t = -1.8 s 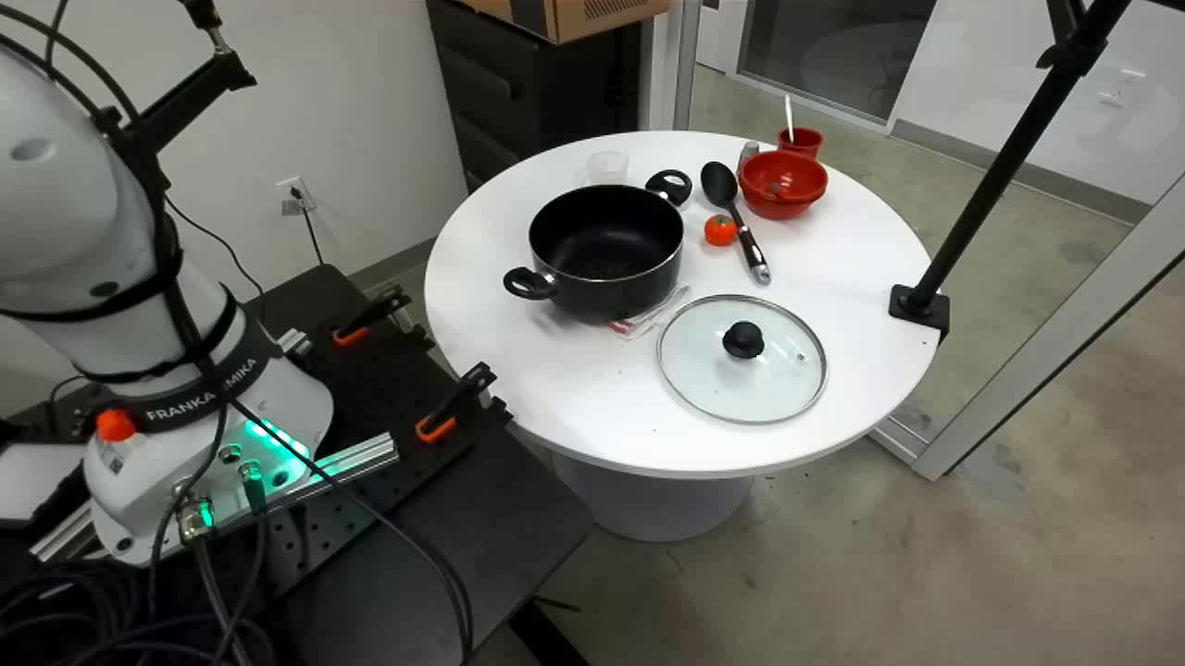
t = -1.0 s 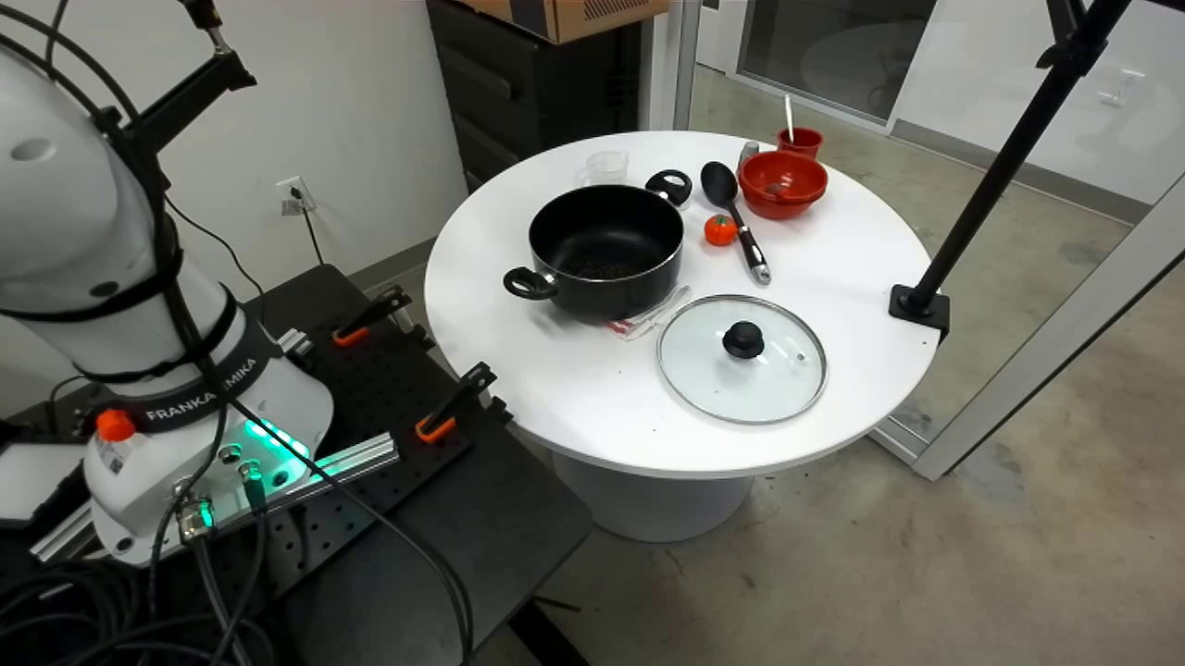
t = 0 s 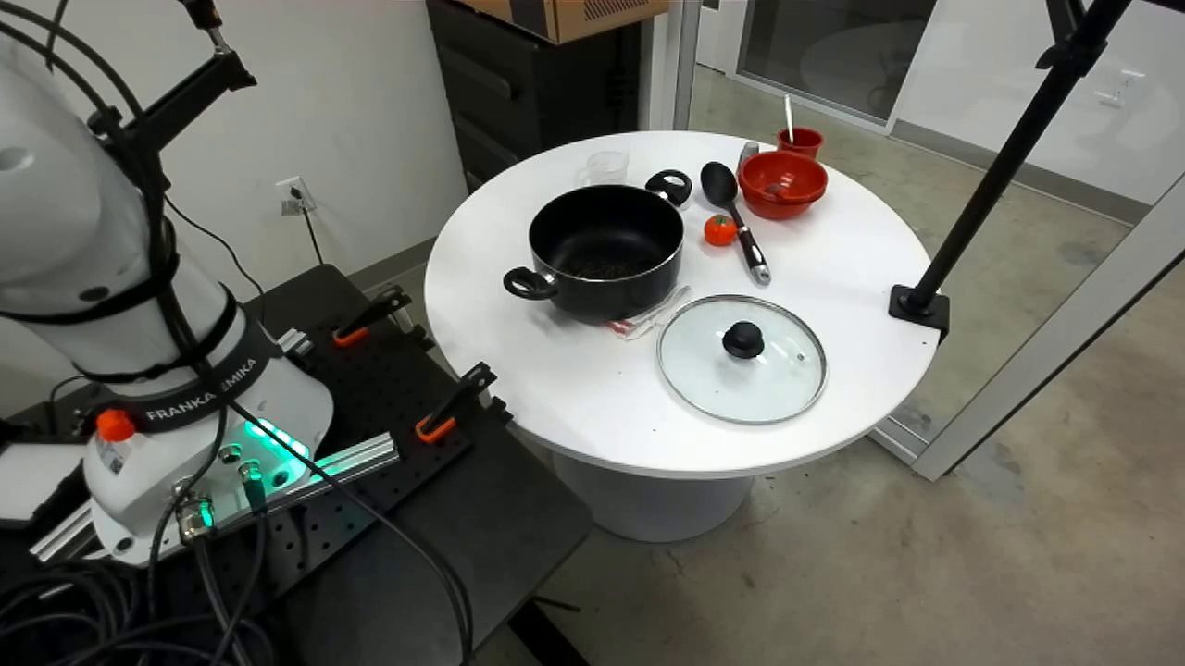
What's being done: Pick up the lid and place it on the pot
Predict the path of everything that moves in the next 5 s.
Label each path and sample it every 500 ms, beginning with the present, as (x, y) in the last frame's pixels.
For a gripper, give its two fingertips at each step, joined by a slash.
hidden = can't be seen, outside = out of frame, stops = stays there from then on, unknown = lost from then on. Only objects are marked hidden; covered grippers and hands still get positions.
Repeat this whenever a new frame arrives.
gripper: outside (688, 29)/(613, 26) (789, 78)/(706, 71) (789, 11)/(706, 13) (839, 5)/(758, 15) (863, 179)/(789, 171) (870, 244)/(793, 232) (855, 232)/(783, 218) (835, 266)/(772, 245) (828, 317)/(764, 302) (797, 346)/(735, 329)

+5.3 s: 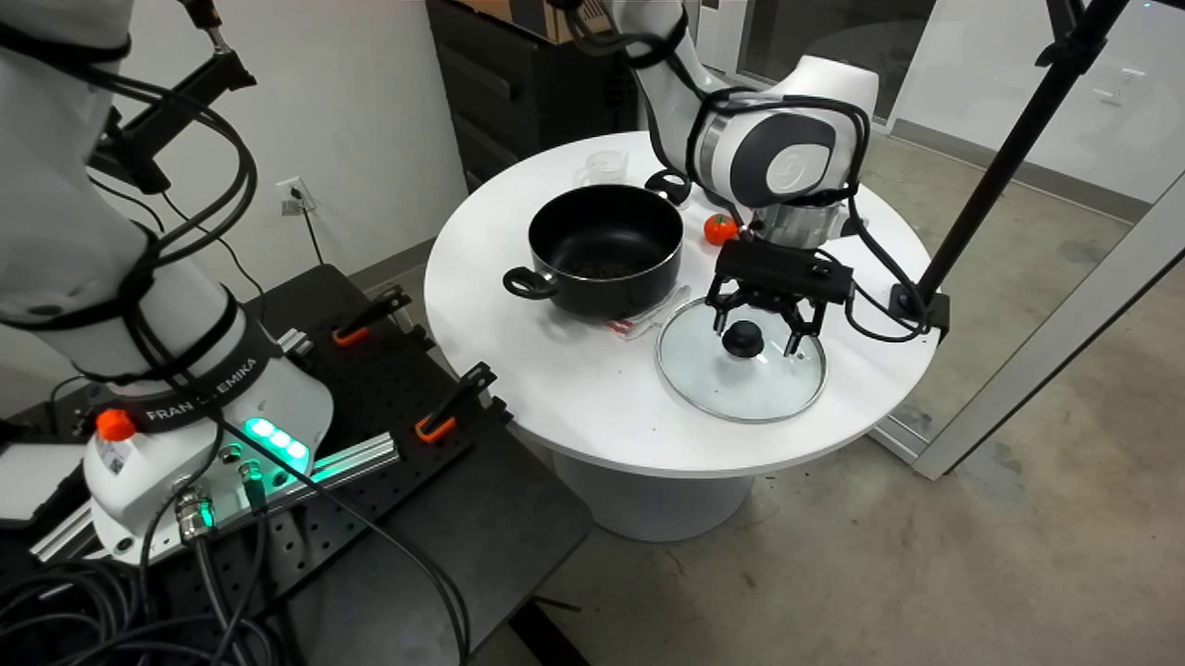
glass lid with black knob: (743, 355) (743, 355) (743, 354) (743, 350) (741, 349) (737, 348) (746, 324) (760, 283) (779, 218) (772, 172) (705, 134)
gripper: (784, 354)/(722, 337) (771, 356)/(711, 342) (759, 355)/(719, 347) (752, 354)/(728, 349) (764, 343)/(709, 333) (757, 338)/(716, 331) (755, 336)/(724, 330) (781, 258)/(748, 253) (795, 208)/(762, 205) (796, 144)/(761, 143) (724, 97)/(690, 99)

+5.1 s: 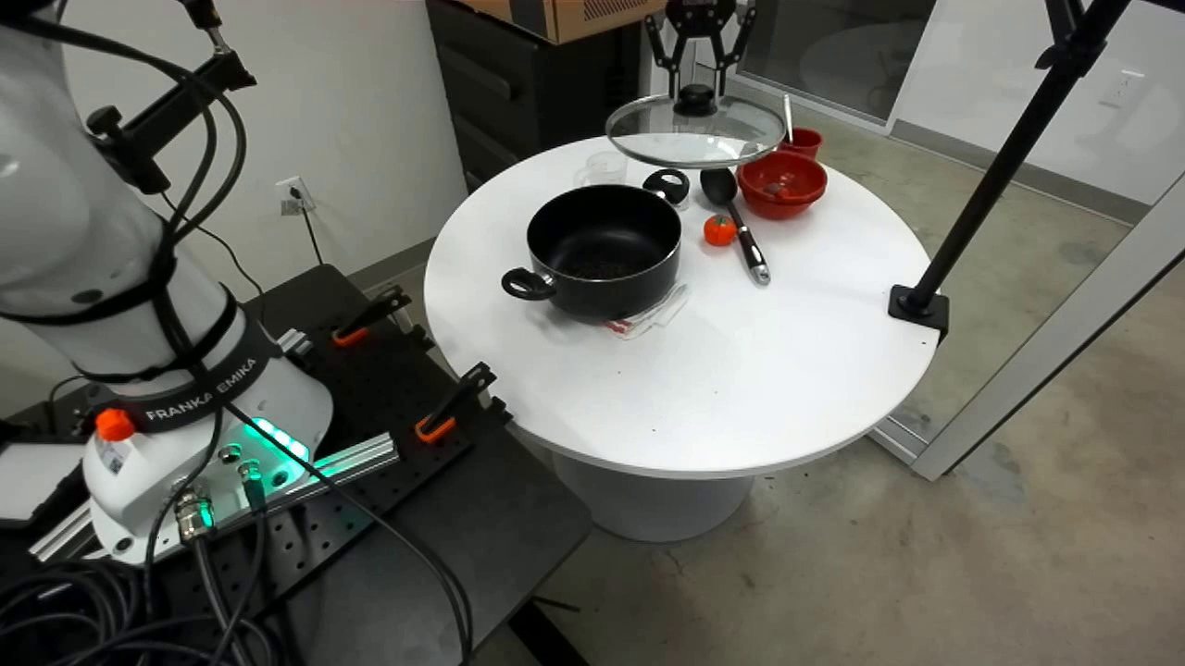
glass lid with black knob: (696, 129) (630, 192) (577, 216) (566, 214) (561, 209) (559, 210) (560, 215) (574, 211) (602, 207) (621, 217) (621, 226)
gripper: (716, 102)/(682, 104) (652, 167)/(619, 166) (594, 193)/(560, 193) (580, 179)/(546, 182) (573, 178)/(539, 182) (574, 178)/(539, 183) (572, 183)/(537, 187) (584, 188)/(551, 191) (619, 177)/(589, 178) (637, 201)/(608, 199) (637, 209)/(609, 205)

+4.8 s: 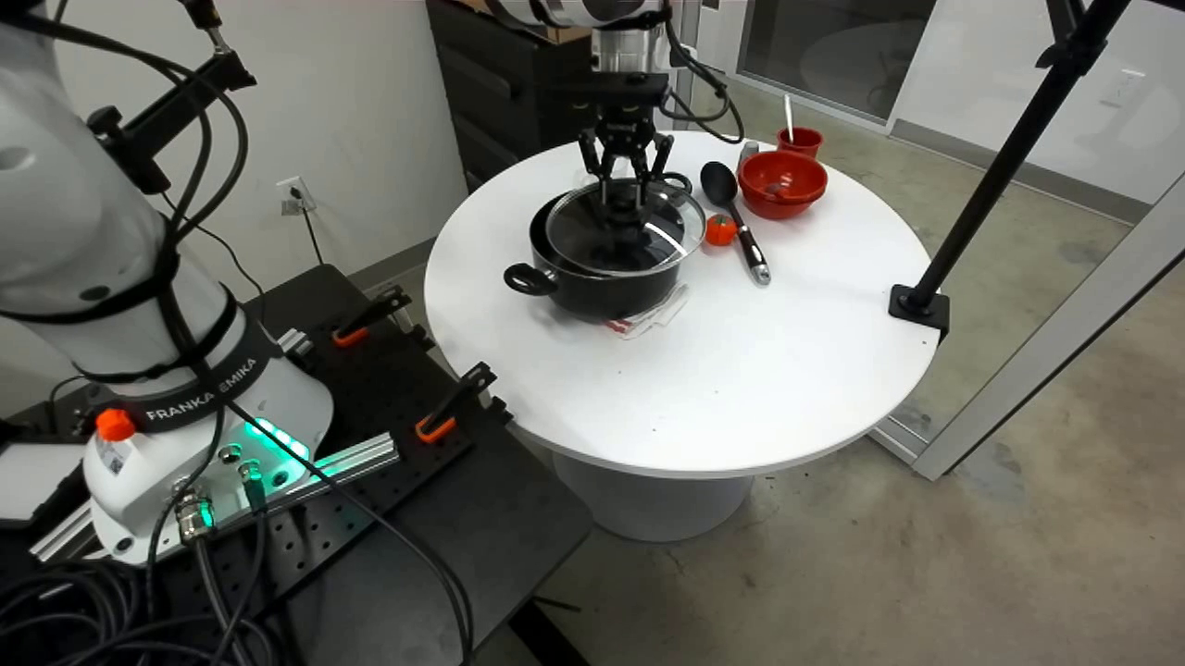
glass lid with black knob: (626, 226) (615, 226) (609, 228) stops
gripper: (639, 209)/(611, 205) (630, 210)/(601, 206) (621, 212)/(593, 208) (621, 212)/(592, 208) (612, 219)/(576, 214) (612, 229)/(560, 221) (603, 228)/(580, 224) (595, 223)/(595, 223) (599, 225)/(590, 223) (608, 218)/(575, 213) (628, 189)/(574, 183)

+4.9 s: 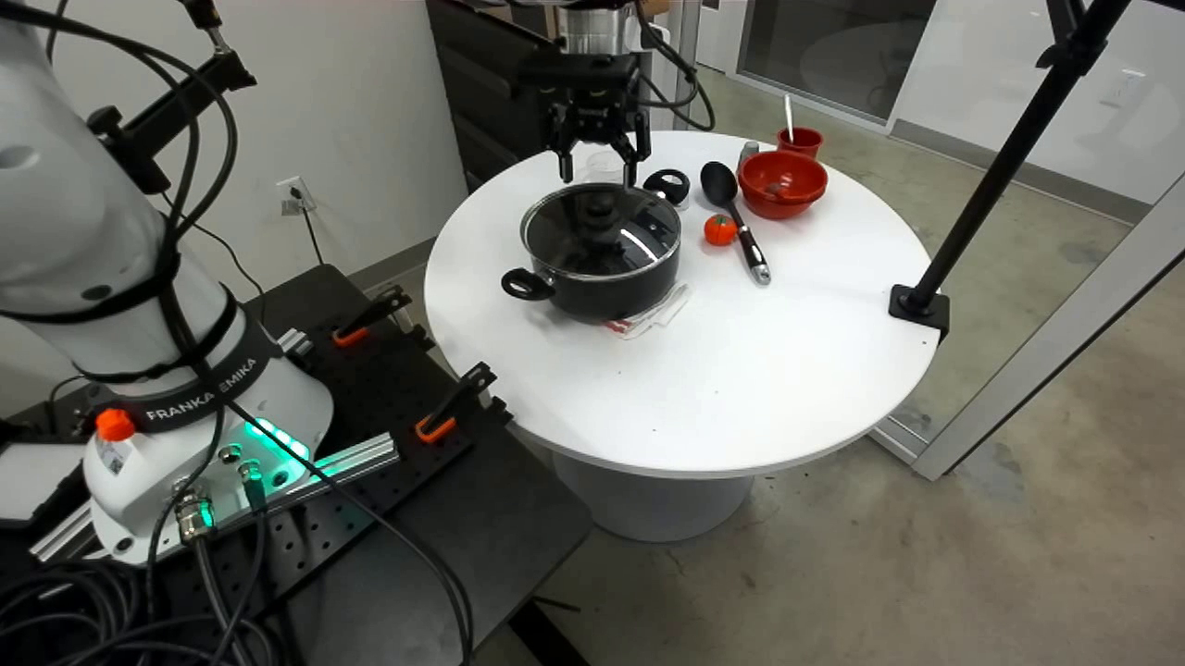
gripper: (627, 190)/(572, 184) (630, 192)/(577, 187) (623, 205)/(583, 201) (619, 205)/(591, 202) (625, 201)/(598, 199) (628, 201)/(599, 202) (615, 233)/(582, 232) (606, 239)/(588, 238) (621, 216)/(572, 214) (630, 198)/(575, 197) (636, 205)/(582, 204)

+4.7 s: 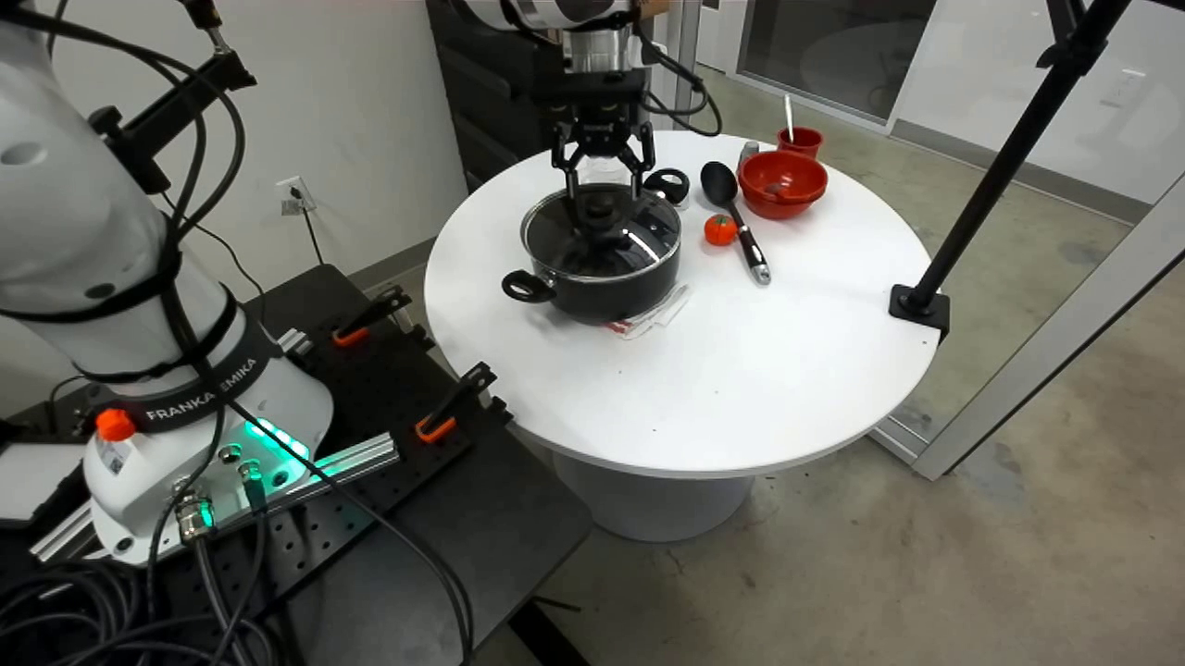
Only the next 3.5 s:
gripper: (634, 200)/(579, 199) (631, 211)/(589, 210) (622, 210)/(594, 209) (628, 208)/(599, 207) (633, 209)/(597, 207) (647, 197)/(594, 194) (653, 134)/(597, 128) unknown

